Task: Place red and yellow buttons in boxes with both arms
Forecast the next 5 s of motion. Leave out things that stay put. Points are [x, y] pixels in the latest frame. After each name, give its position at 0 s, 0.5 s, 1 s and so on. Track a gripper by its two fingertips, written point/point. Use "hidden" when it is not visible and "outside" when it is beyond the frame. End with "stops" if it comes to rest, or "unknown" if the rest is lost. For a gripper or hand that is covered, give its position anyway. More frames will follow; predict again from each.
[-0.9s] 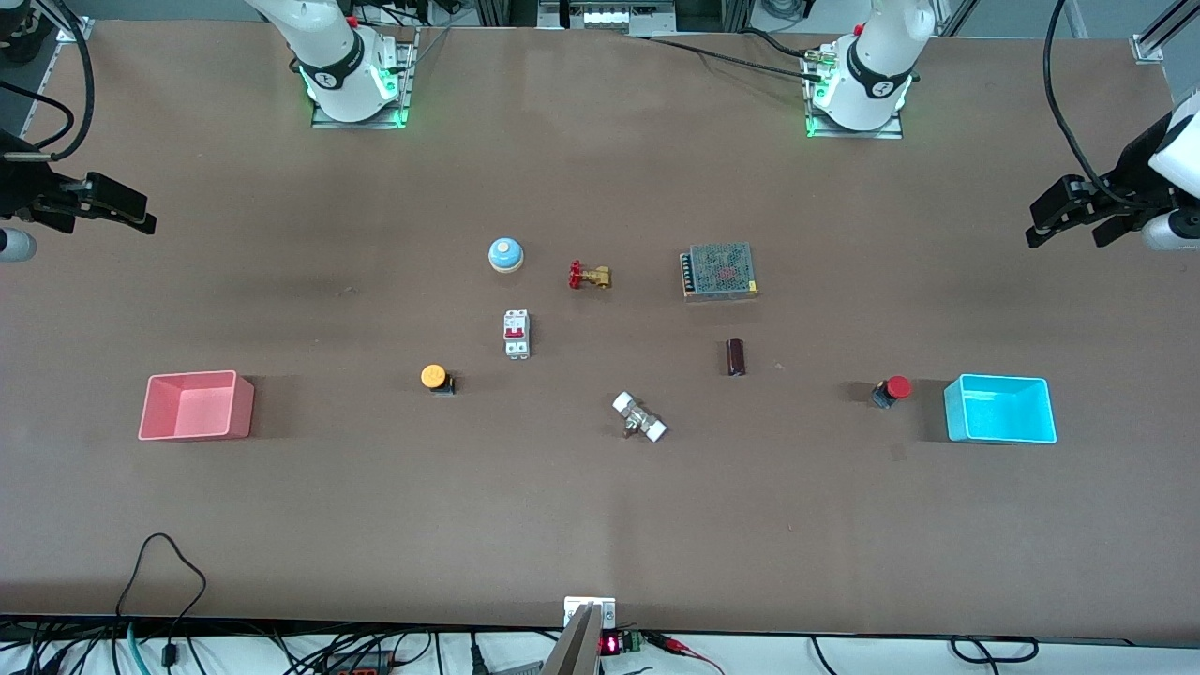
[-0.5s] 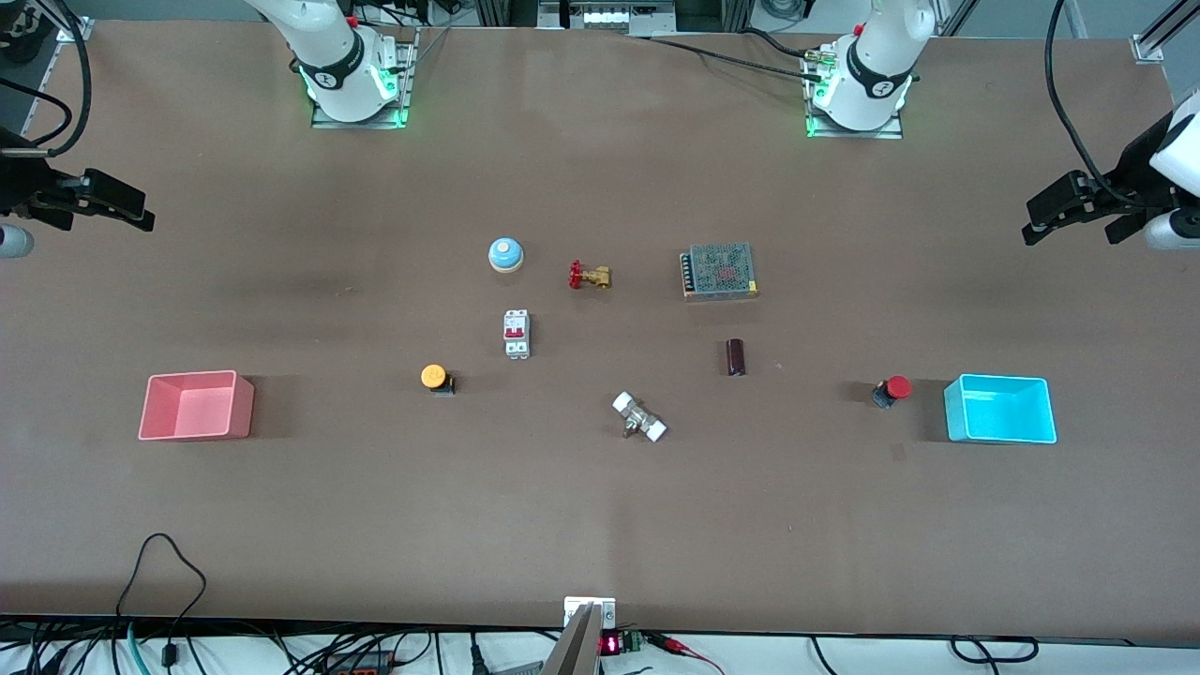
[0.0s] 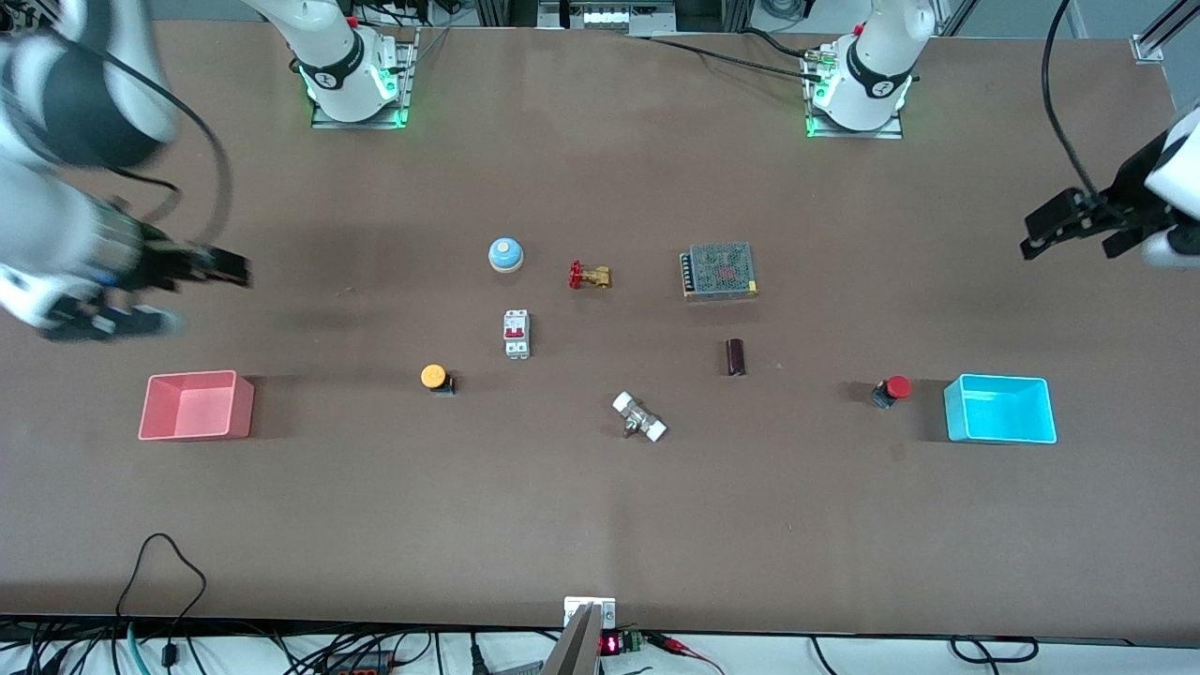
yellow push button: [437, 379] [437, 379] [437, 379] [437, 379] [437, 379] [437, 379] [411, 382] [350, 391] [289, 400] [182, 390] [169, 391]
red push button: [891, 390] [891, 390] [891, 390] [891, 390] [891, 390] [913, 397] [936, 403] [961, 406] [985, 409] stops
robot's left gripper: [1025, 254]/[1100, 253] [960, 337]/[1023, 336] [907, 376]/[962, 376] [872, 388]/[923, 386] [871, 386]/[912, 385] [882, 388]/[904, 388] [955, 400]/[980, 398] [1010, 396]/[1034, 396] [986, 407]/[1009, 406] [985, 415]/[1024, 415] [998, 420]/[1058, 421]
robot's right gripper: [178, 285]/[244, 281] [327, 337]/[385, 334] [386, 359]/[438, 357] [405, 371]/[456, 372] [417, 374]/[466, 375] [422, 375]/[459, 377] [429, 376]/[452, 377] [429, 383]/[451, 384] [312, 406]/[337, 409] [178, 385]/[206, 386] [158, 378]/[183, 379]

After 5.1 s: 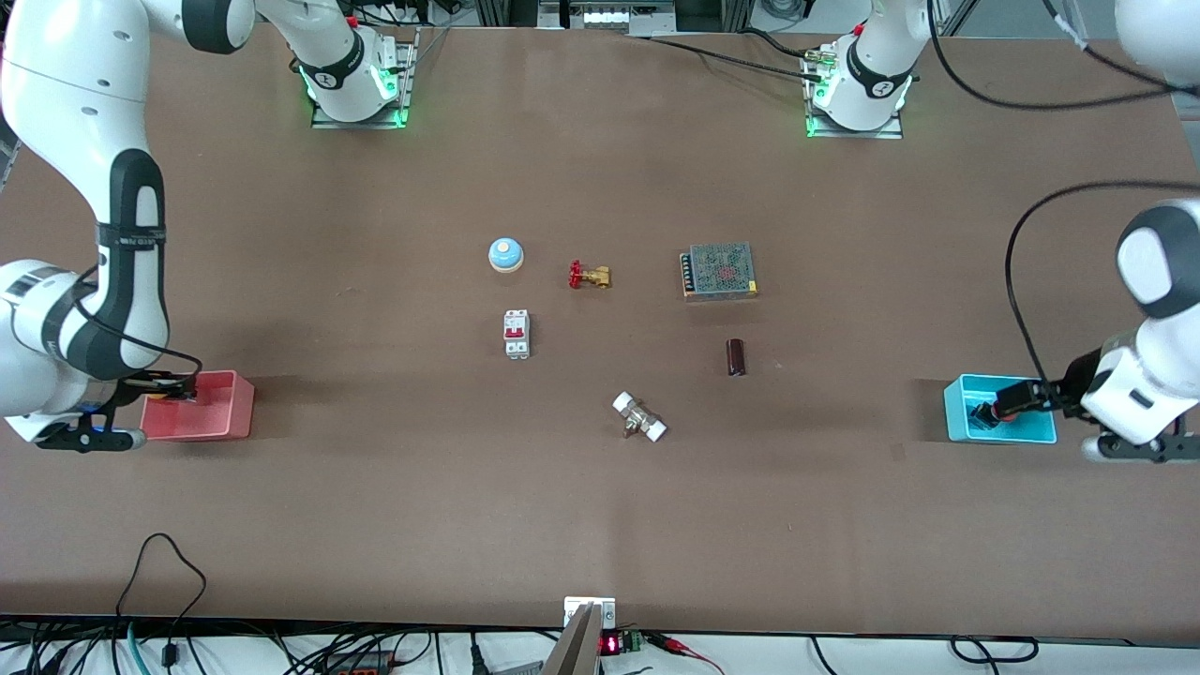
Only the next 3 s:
yellow push button: [172, 392] [189, 405] [194, 406] stops
robot's left gripper: [999, 411]/[1061, 411] [1030, 345]/[1101, 344] [1044, 286]/[1121, 286] [1039, 254]/[1112, 255] [1033, 244]/[1107, 244] [1042, 235]/[1119, 235] [1043, 236]/[1122, 235]
robot's right gripper: [166, 382]/[190, 384] [183, 399]/[206, 400] [195, 404]/[218, 405] [174, 405]/[224, 407] [120, 391]/[175, 392] [124, 366]/[181, 361] [124, 350]/[182, 341]

